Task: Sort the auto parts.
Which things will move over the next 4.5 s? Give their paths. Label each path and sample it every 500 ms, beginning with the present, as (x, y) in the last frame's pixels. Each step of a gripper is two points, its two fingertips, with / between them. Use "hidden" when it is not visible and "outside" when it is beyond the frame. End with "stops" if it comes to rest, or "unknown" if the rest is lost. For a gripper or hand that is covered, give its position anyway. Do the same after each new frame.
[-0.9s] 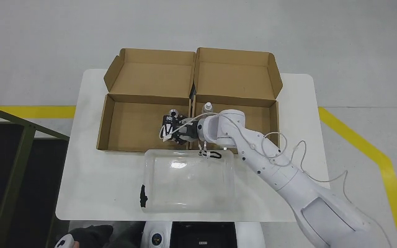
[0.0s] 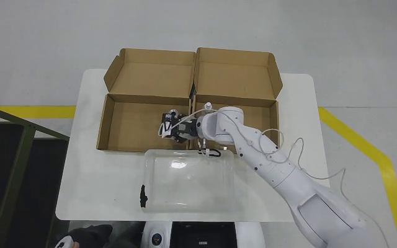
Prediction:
robot's right gripper: (166, 138)/(169, 119) (154, 135)/(156, 112) (160, 139)/(165, 109) (190, 136)/(202, 106) (218, 137)/(242, 106) (248, 133)/(282, 109) (262, 146)/(301, 124) (266, 158)/(304, 136) stops

